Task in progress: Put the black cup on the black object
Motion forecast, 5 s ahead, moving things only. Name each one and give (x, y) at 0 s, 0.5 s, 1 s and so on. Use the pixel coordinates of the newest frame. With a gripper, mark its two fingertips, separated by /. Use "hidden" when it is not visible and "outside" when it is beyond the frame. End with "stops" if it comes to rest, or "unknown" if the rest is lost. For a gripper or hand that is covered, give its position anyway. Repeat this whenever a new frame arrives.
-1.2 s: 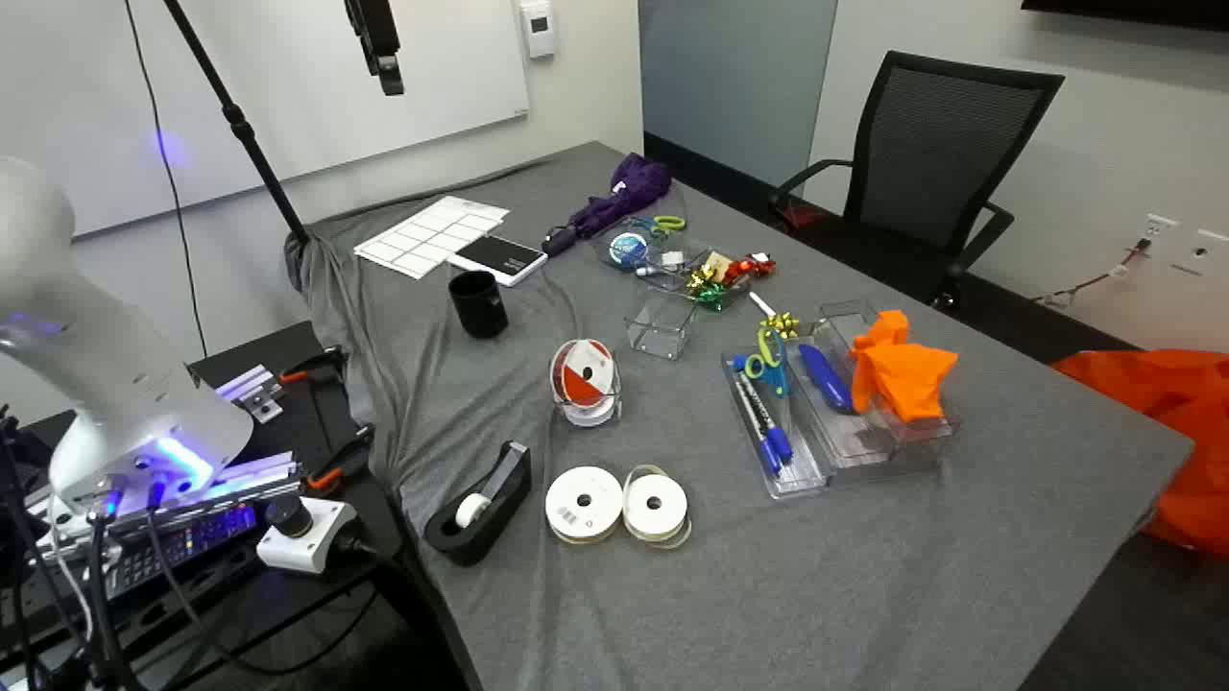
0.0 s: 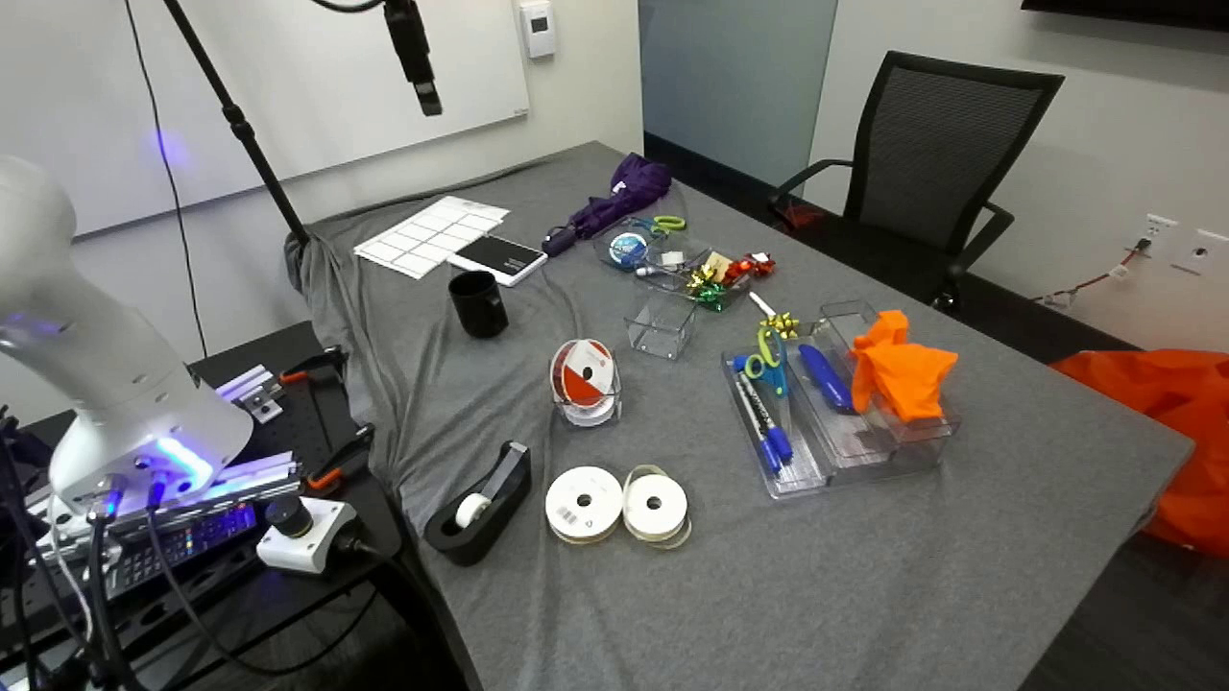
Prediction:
black cup: (478, 303) (478, 303) (478, 303) (478, 303) (478, 303) (478, 303) (478, 303) (478, 303) (478, 303) (469, 292) (478, 240)
gripper: (437, 110)/(429, 81) (489, 215)/(503, 175) (477, 251)/(507, 213) (486, 256)/(519, 219) (485, 302)/(522, 273) (481, 327)/(518, 303) (484, 339)/(519, 316) (487, 336)/(512, 316) (500, 330)/(507, 323) (493, 321)/(499, 315) (478, 245)/(485, 239)

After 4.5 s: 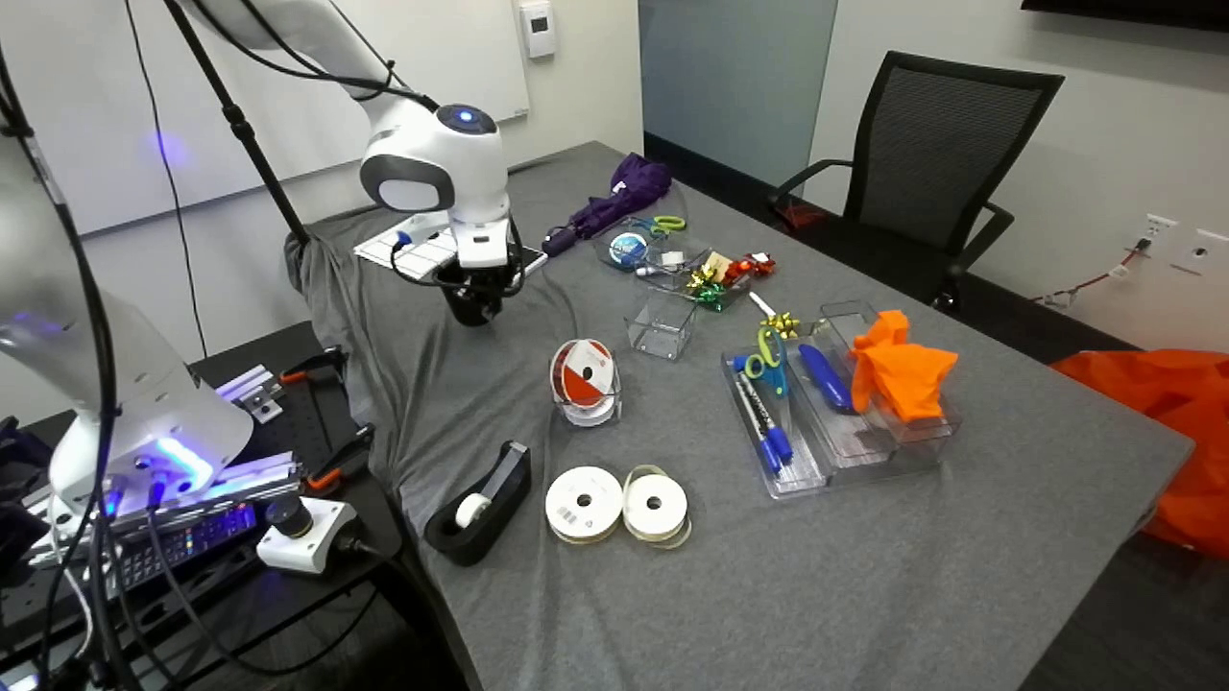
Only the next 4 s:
black cup: (468, 292) (479, 236) (491, 190) (508, 205) (503, 227) (500, 228) stops
gripper: (491, 317)/(497, 311) (478, 241)/(485, 236) (501, 213)/(510, 209) (516, 231)/(524, 229) (511, 249)/(519, 247) (508, 250)/(516, 248) (503, 258)/(511, 255) (494, 252)/(522, 241) (484, 248)/(523, 232)

